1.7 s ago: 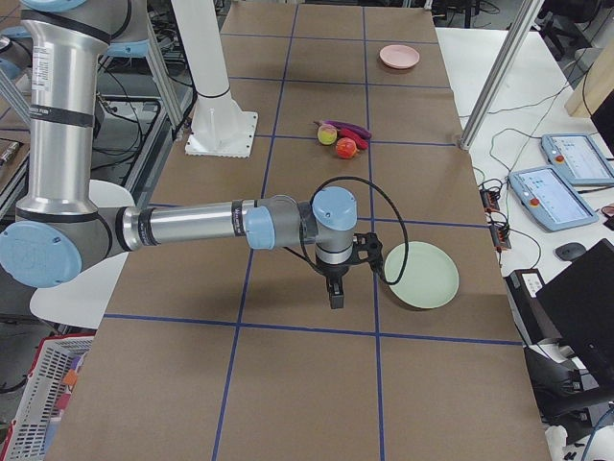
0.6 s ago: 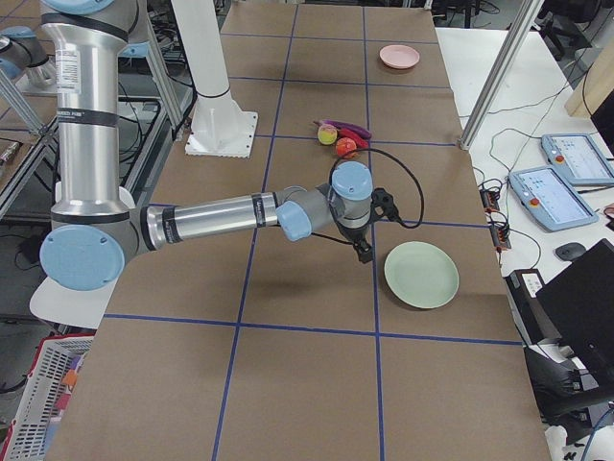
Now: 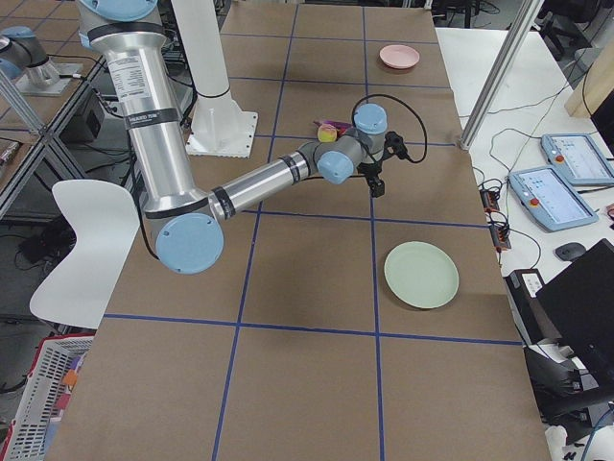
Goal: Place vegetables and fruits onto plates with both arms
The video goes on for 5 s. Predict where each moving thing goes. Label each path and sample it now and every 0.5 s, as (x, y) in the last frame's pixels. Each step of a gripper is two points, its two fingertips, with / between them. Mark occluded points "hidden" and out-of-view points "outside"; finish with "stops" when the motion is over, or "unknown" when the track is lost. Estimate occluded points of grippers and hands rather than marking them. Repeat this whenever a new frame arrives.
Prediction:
red pomegranate: hidden hidden (346, 148) (346, 148) (346, 148) (348, 148) (361, 152) (375, 155) (393, 194) (398, 225) (398, 250)
robot's right gripper: (360, 174)/(373, 195) (350, 145)/(358, 163) (347, 136)/(352, 152) (346, 135)/(352, 150) (344, 138)/(350, 152) (343, 141)/(348, 155) (345, 139)/(350, 151) (369, 145)/(376, 159) (390, 194)/(401, 210) (390, 246)/(404, 264) (395, 234)/(409, 256)

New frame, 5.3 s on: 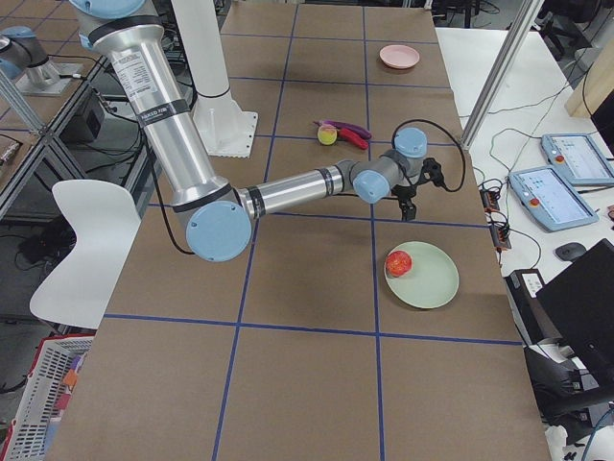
yellow-pink peach: (327, 134) (327, 134) (327, 134) (327, 134) (327, 134) (327, 134) (328, 134) (336, 139) (372, 164) (400, 192) (414, 226)
robot's right gripper: (393, 197)/(403, 220) (362, 138)/(366, 157) (336, 120)/(340, 135) (327, 122)/(331, 136) (323, 123)/(327, 136) (324, 126)/(328, 139) (324, 128)/(328, 141) (330, 125)/(333, 138) (362, 143)/(368, 156) (402, 192)/(412, 208) (419, 238)/(429, 257)

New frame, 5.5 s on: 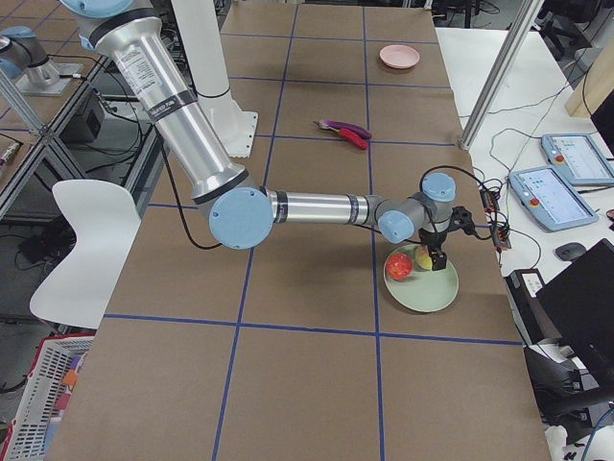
robot's left gripper: outside/(338, 2) outside/(338, 2) outside/(343, 1) outside/(356, 0) (365, 23)/(360, 28) (356, 65)/(353, 73) (335, 103)/(333, 113) (331, 118)/(328, 128) (331, 120)/(329, 128) stops
robot's right gripper: (424, 247)/(435, 269) (419, 260)/(426, 289) (378, 263)/(381, 294) (355, 267)/(357, 299) stops

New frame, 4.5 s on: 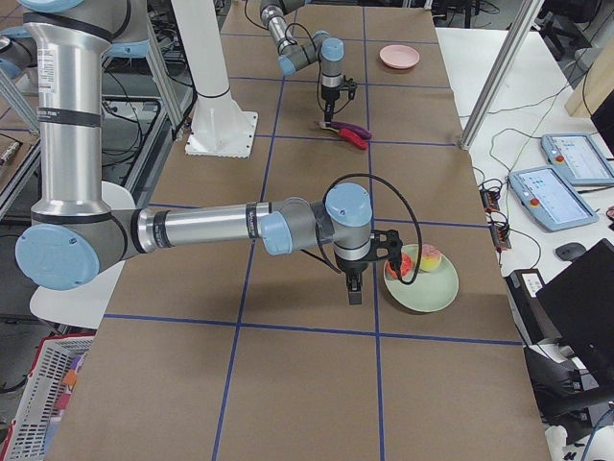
purple eggplant: (346, 129) (353, 120) (360, 112) (367, 104) (383, 80) (399, 56) (409, 42) (408, 46) (407, 50) stops
robot's left gripper: (330, 121)/(328, 129) (329, 123)/(327, 130) (327, 124)/(325, 129) (347, 102)/(347, 105) (382, 63)/(382, 67) (396, 39)/(394, 43) (393, 38)/(391, 43) (396, 34)/(392, 44) (388, 53)/(387, 61) (367, 98)/(369, 108) (347, 129)/(347, 141)

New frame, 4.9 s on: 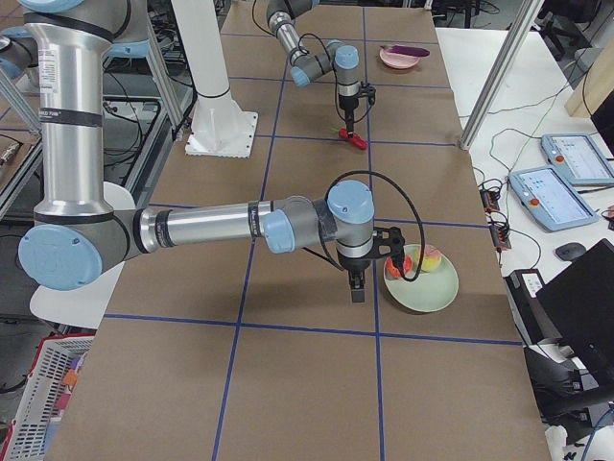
red chili pepper: (352, 138) (353, 140) (353, 141) (369, 120) (390, 91) (400, 67) (399, 55) stops
robot's left gripper: (351, 125)/(351, 137) (343, 134)/(343, 144) (343, 136)/(343, 144) (347, 133)/(348, 138) (378, 97)/(378, 102) (396, 55)/(394, 59) (395, 39)/(392, 46) (393, 30)/(388, 41) (374, 3)/(372, 10) outside outside

